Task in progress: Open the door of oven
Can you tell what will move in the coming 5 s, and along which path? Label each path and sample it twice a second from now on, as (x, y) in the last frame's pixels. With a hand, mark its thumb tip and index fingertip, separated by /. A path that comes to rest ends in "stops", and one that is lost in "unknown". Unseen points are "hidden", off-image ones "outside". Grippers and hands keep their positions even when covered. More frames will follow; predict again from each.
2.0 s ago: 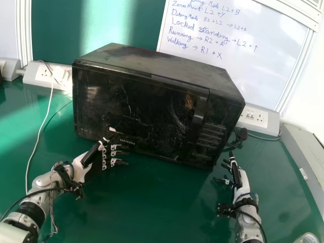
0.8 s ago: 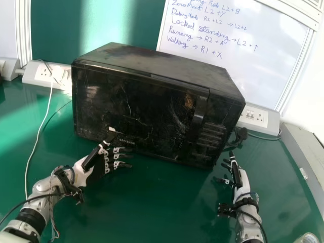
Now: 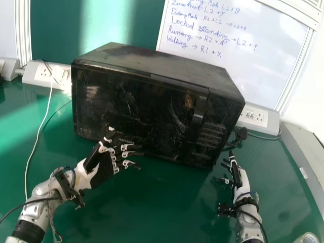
left robot hand: (115, 131)/(142, 147) (115, 127)/(145, 142) (115, 123)/(148, 138) (114, 119)/(150, 134) (122, 118)/(157, 132) (130, 117)/(165, 131) (141, 117)/(171, 132) (153, 117)/(177, 132) (164, 116)/(181, 132) (170, 114)/(184, 130) (173, 114)/(185, 130)

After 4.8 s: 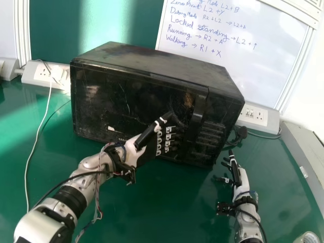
left robot hand: (171, 113)/(185, 129) (176, 115)/(186, 131) (183, 116)/(188, 131) (193, 117)/(191, 132) (198, 118)/(193, 133) (201, 119)/(194, 135) (204, 117)/(196, 135) (203, 117)/(199, 137) (202, 116)/(202, 139) (202, 116)/(205, 141) (202, 116)/(205, 144)

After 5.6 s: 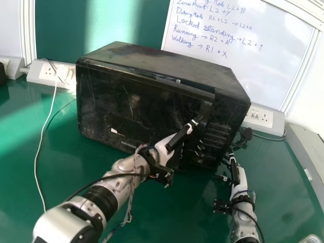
black microwave oven door: (140, 114) (140, 114) (141, 114) (139, 116) (137, 117) (135, 119) (131, 121) (128, 123) (124, 124) (115, 126) (105, 126)
left robot hand: (201, 115)/(206, 146) (205, 115)/(202, 150) (206, 119)/(200, 153) (204, 125)/(196, 157) (201, 129)/(192, 161) (197, 134)/(186, 166) (190, 140)/(178, 171) (180, 145)/(169, 177) (170, 149)/(161, 181) (154, 149)/(147, 182) (142, 147)/(136, 182)
right robot hand: (230, 148)/(224, 156) (230, 147)/(224, 155) (231, 147)/(224, 155) (230, 146)/(224, 155) (230, 146)/(223, 155) (229, 146)/(221, 155) (228, 145)/(220, 155) (227, 145)/(220, 154) (225, 145)/(218, 154) stops

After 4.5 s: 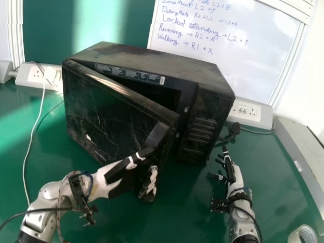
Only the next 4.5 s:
black microwave oven door: (114, 126) (105, 126) (100, 128) (96, 130) (88, 129) (70, 128) (63, 128) (61, 129) (58, 131) (55, 133)
left robot hand: (153, 149)/(146, 182) (141, 147)/(135, 182) (128, 152)/(124, 188) (116, 156)/(114, 190) (99, 156)/(101, 190) (76, 148)/(82, 186) (67, 152)/(71, 188) (64, 153)/(67, 189) (54, 157)/(58, 192) (46, 160)/(51, 193)

